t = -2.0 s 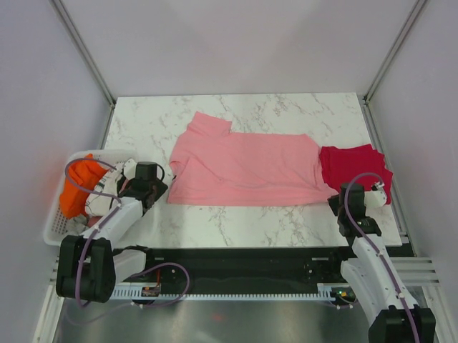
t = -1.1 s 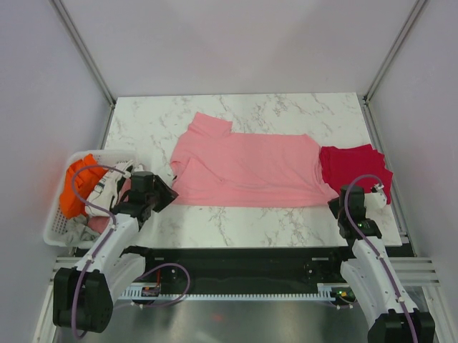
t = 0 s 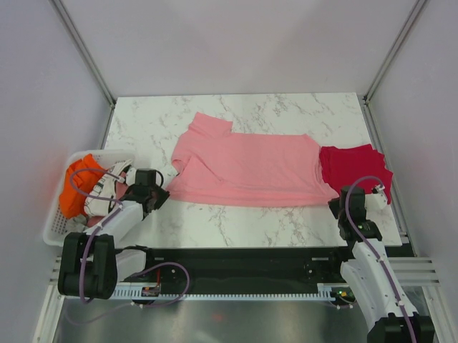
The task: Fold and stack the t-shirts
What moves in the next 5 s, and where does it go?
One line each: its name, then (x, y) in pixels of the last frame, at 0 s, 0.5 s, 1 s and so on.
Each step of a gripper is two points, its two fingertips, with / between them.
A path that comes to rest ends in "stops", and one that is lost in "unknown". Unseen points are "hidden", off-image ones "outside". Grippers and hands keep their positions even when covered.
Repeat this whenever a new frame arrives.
robot's left gripper: (163, 198)/(166, 195) (159, 193)/(162, 189) (147, 171)/(156, 163) (163, 172)/(173, 165) (183, 155)/(193, 150) (182, 157)/(191, 152) (181, 153)/(190, 148) (173, 152)/(182, 146) (172, 153)/(182, 147) (170, 116)/(181, 108) (181, 121)/(192, 114)
robot's right gripper: (333, 200)/(333, 200) (333, 203)/(333, 203) (326, 204)/(333, 215) (322, 177)/(329, 183) (316, 166)/(323, 171) (324, 155)/(331, 162) (315, 143)/(323, 150) (317, 138)/(320, 141) (308, 133)/(316, 139) (301, 128)/(307, 133) (300, 130)/(305, 134)

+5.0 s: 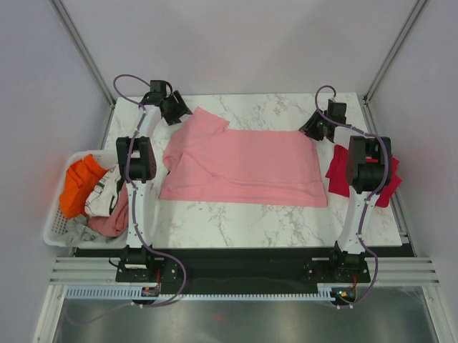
pink t-shirt: (242, 163) (242, 163) (242, 163) (242, 163) (243, 164) (243, 164) (243, 168) (243, 173) (243, 177) stops
robot's left gripper: (182, 121)/(192, 114) (187, 120)/(193, 115) (192, 120)/(192, 120) (191, 124)/(191, 124) (188, 117)/(188, 117) (185, 118)/(185, 118) (183, 125)/(183, 125) (176, 137)/(176, 137) (170, 147)/(170, 147) (169, 163)/(169, 163) (161, 175)/(169, 170)
robot's right gripper: (300, 130)/(305, 134) (299, 132)/(303, 135) (302, 136)/(302, 136) (303, 137)/(303, 137) (306, 136)/(306, 136) (310, 131)/(310, 131) (308, 143)/(308, 143) (313, 149)/(313, 149) (313, 156)/(313, 156) (313, 167)/(315, 168) (305, 166)/(316, 171)

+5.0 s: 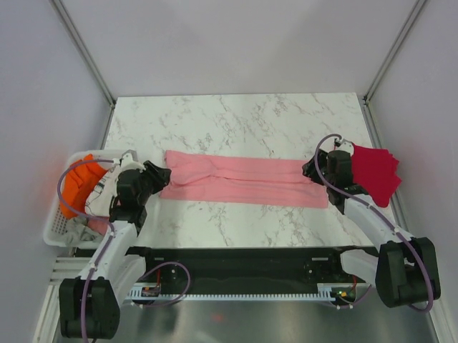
robot's left gripper: (161, 174)/(169, 170) (166, 164)/(174, 159) (168, 164)/(175, 159) (168, 167)/(176, 161) (169, 167)/(177, 161) (171, 155)/(178, 149) (173, 158)/(180, 153) (173, 158)/(180, 153) (172, 159)/(179, 153) (171, 154)/(178, 148) (181, 161)/(188, 156)
robot's right gripper: (303, 166)/(314, 171) (259, 160)/(269, 161) (225, 153)/(234, 153) (217, 153)/(226, 154) (209, 160)/(218, 160) (206, 166)/(214, 167) (209, 172)/(209, 172) (216, 186)/(222, 186) (206, 165)/(218, 165) (197, 158)/(208, 159) (191, 166)/(201, 168)

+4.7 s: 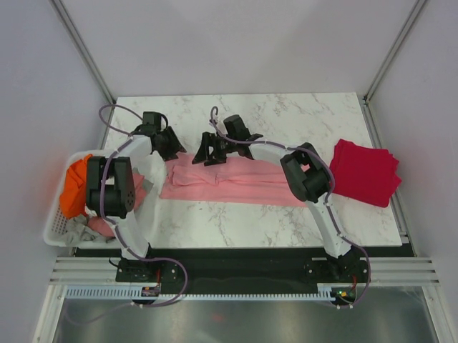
robot's right gripper: (194, 163)/(205, 165) (190, 170)/(200, 172) (194, 182)/(198, 183) (195, 186)/(203, 186) (195, 196)/(202, 192) (189, 190)/(197, 183) (188, 192)/(195, 185) (188, 193)/(194, 187) (196, 192)/(196, 192) (197, 195)/(197, 195) (199, 207)/(206, 196)

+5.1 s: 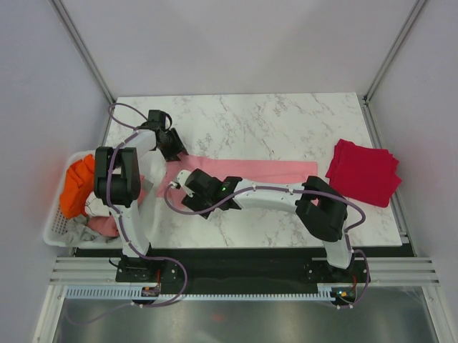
pink t-shirt: (239, 182) (239, 182) (239, 182) (239, 182) (239, 182) (241, 179) (246, 170) (256, 153) (259, 149) stops
robot's left gripper: (179, 159)/(187, 154) (172, 156)/(184, 149) (171, 169)/(185, 161) (173, 180)/(185, 173) (195, 193)/(204, 188) (197, 202)/(205, 198) (198, 197)/(208, 193) (199, 196)/(210, 191) (199, 194)/(209, 189) (196, 192)/(206, 190) (196, 191)/(205, 190)
robot's right gripper: (200, 210)/(207, 197) (236, 179)/(246, 173) (267, 169)/(277, 168) (230, 149)/(239, 147) (203, 158)/(212, 157) (200, 161)/(204, 161) (212, 144)/(212, 144) (257, 105)/(267, 113) (265, 129)/(277, 129) (272, 199)/(283, 195) (276, 202)/(287, 199)

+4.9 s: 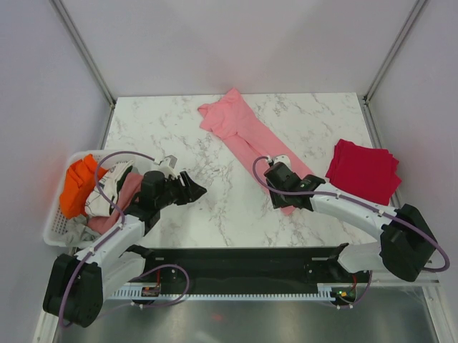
pink t-shirt: (259, 149) (259, 149) (259, 149) (259, 149) (246, 163) stops
robot's left gripper: (196, 191)/(205, 190) (196, 191)/(205, 190) (196, 192)/(205, 190) (196, 192)/(205, 190) (191, 194)/(201, 191) (202, 198)/(211, 197) (205, 200)/(215, 199) (202, 200)/(213, 198) stops
robot's right gripper: (276, 201)/(286, 198) (280, 203)/(289, 200) (277, 209)/(287, 206) (282, 207)/(282, 207) (220, 236)/(234, 227) (248, 197)/(262, 195) (251, 210)/(266, 207) (246, 212)/(261, 208) (231, 212)/(242, 209) (247, 204)/(261, 201) (239, 233)/(251, 228)

